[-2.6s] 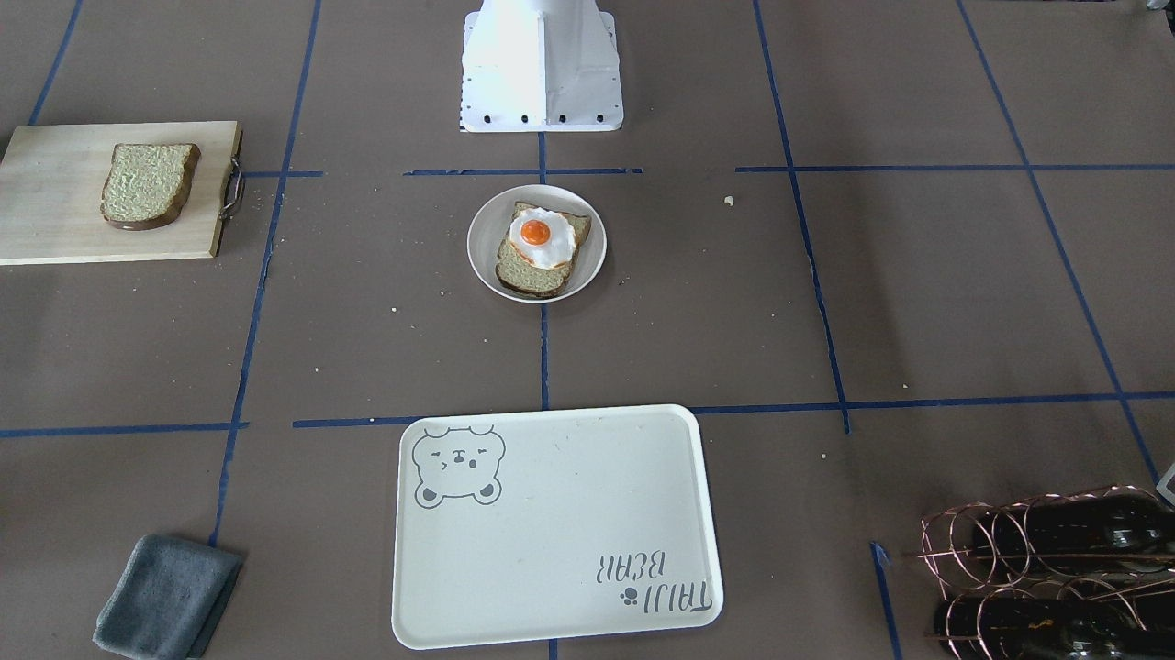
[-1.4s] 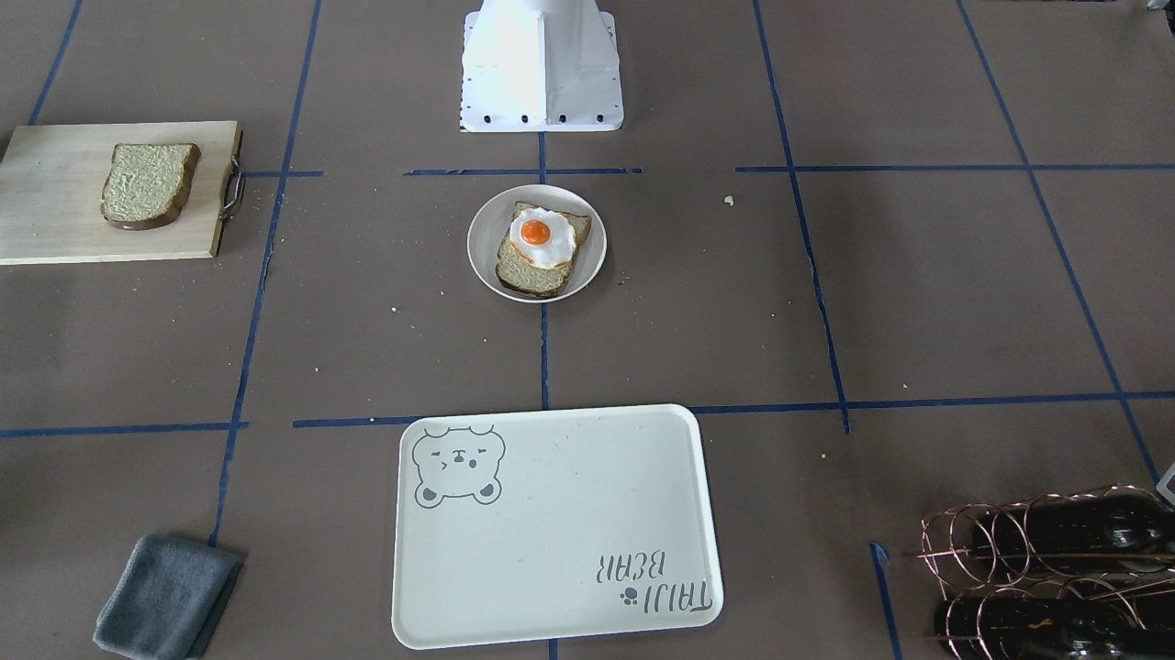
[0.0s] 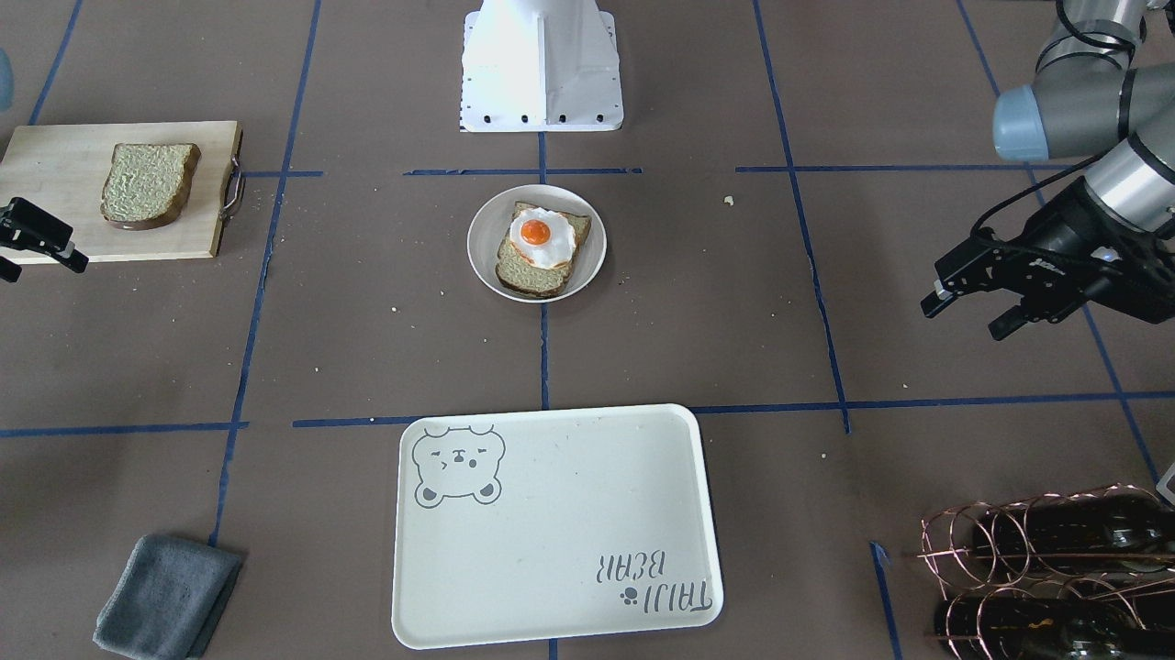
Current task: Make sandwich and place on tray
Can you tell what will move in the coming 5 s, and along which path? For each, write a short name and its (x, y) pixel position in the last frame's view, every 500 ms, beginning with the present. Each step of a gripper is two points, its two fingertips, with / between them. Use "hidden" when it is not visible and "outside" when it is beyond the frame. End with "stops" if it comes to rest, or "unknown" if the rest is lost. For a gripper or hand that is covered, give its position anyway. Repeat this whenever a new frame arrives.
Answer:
plain bread slice: (149, 185) (149, 185) (149, 185) (149, 185) (153, 185) (164, 186) (175, 187) (205, 192) (262, 205) (325, 215) (413, 217)
robot's left gripper: (960, 328)/(897, 308) (879, 303)/(820, 287) (868, 299)/(809, 284) stops
robot's right gripper: (95, 247)/(35, 255) (147, 205)/(89, 209) (144, 189)/(85, 193) (143, 186)/(90, 189) (127, 189)/(121, 190) (128, 189)/(128, 190) (140, 184)/(140, 184) (138, 173)/(138, 173) (175, 186)/(174, 186) (287, 204)/(286, 204) (454, 197)/(453, 198)

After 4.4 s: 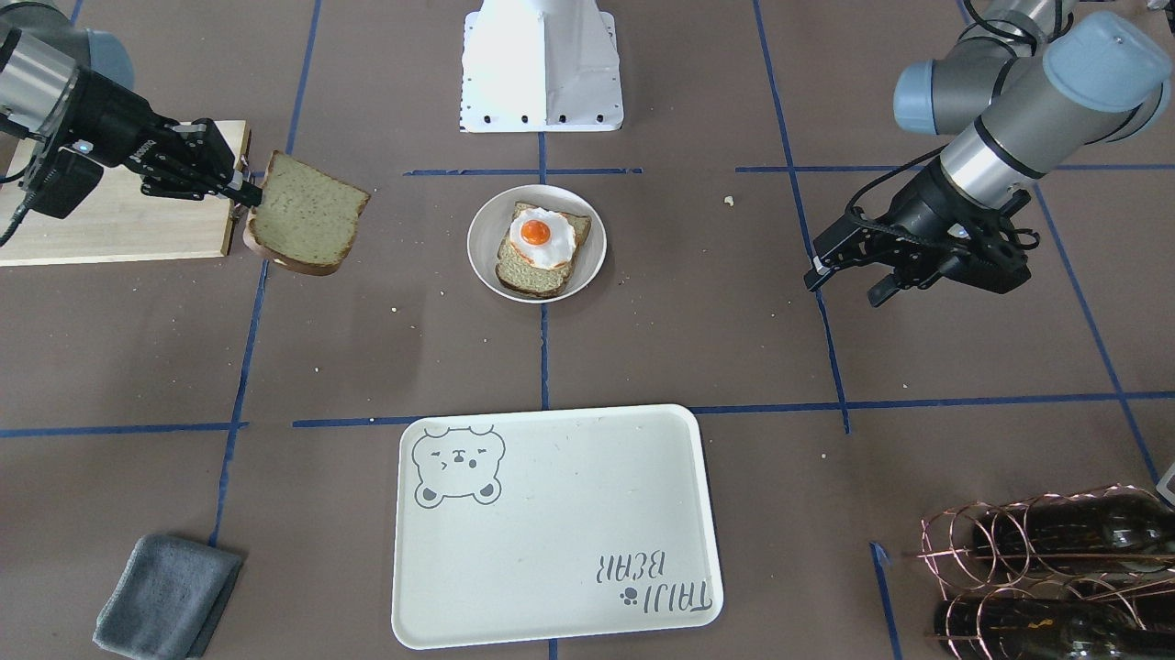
plain bread slice: (307, 214) (394, 216) (482, 218) (546, 222) (543, 231) (540, 240) stops
robot's left gripper: (866, 303)/(807, 288) (865, 302)/(806, 287) (864, 302)/(805, 287) (863, 302)/(805, 287) (849, 307)/(790, 293) (777, 300)/(718, 288) (694, 274)/(637, 270) (647, 248)/(595, 247) (621, 235)/(587, 234) (607, 237)/(590, 237) (599, 240)/(584, 239)
robot's right gripper: (254, 202)/(253, 203) (426, 201)/(425, 201) (511, 199)/(511, 199) (508, 218)/(508, 218) (506, 235)/(487, 245) (492, 266)/(441, 279) (395, 315)/(334, 318) (299, 310)/(226, 317) (233, 307)/(156, 316) (209, 305)/(132, 314) (204, 305)/(127, 314)

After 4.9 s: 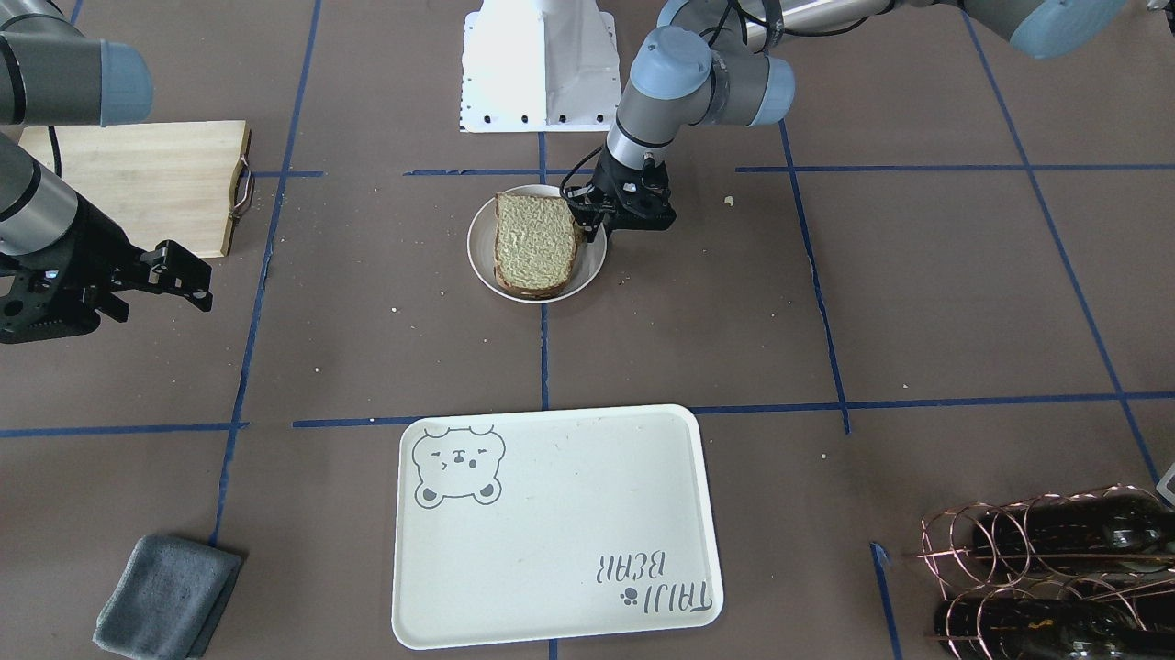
plain bread slice: (534, 244) (525, 250) (516, 256) (515, 288) (542, 397) (567, 502) (568, 527) (569, 552) stops
round white plate: (536, 244) (527, 248) (519, 252) (517, 282) (538, 389) (558, 491) (561, 517) (563, 543) stops
bread slice with fried egg: (542, 249) (532, 255) (523, 260) (521, 291) (543, 396) (564, 496) (565, 521) (565, 547) stops
robot's left gripper: (600, 240)/(584, 239) (588, 237)/(585, 237) (570, 226)/(567, 226) (580, 253)/(577, 253) (590, 340)/(588, 342) (601, 427)/(599, 429) (600, 470)/(598, 474) (615, 450)/(590, 482) (694, 425)/(655, 451) (803, 423)/(756, 436) (1001, 412)/(931, 410)
robot's right gripper: (205, 305)/(128, 314) (201, 304)/(124, 313) (156, 303)/(76, 316) (64, 297)/outside outside outside outside outside outside stops

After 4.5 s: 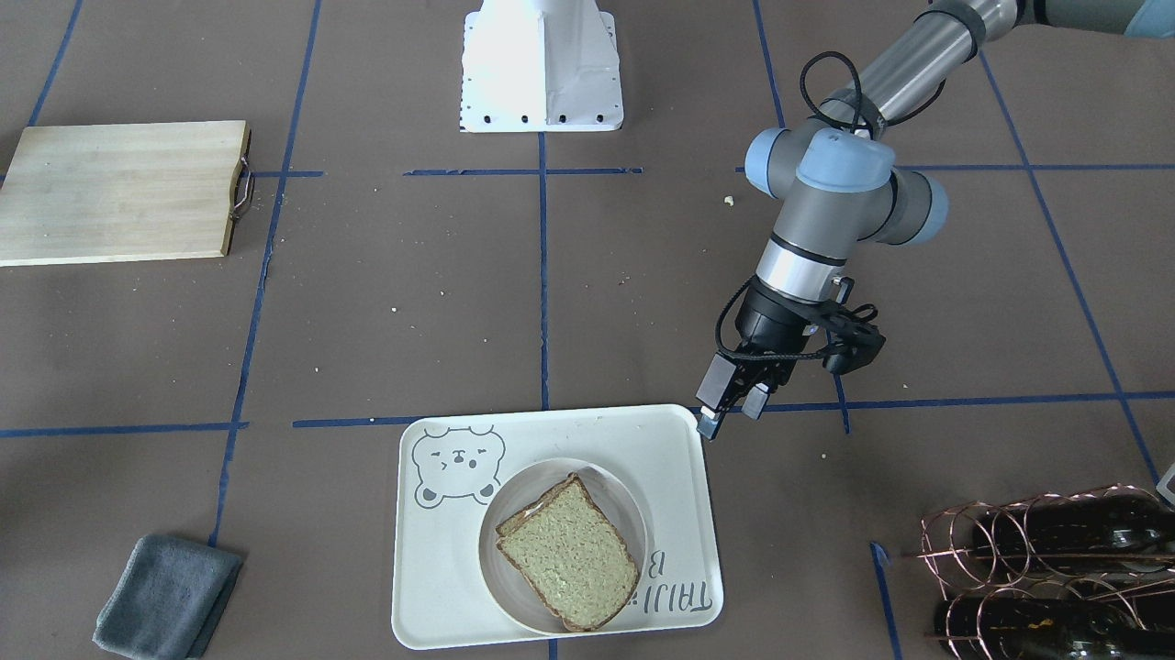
robot's left gripper: (812, 423)/(764, 435) (1015, 411)/(943, 409) outside/(1118, 372) outside outside outside outside outside outside stops

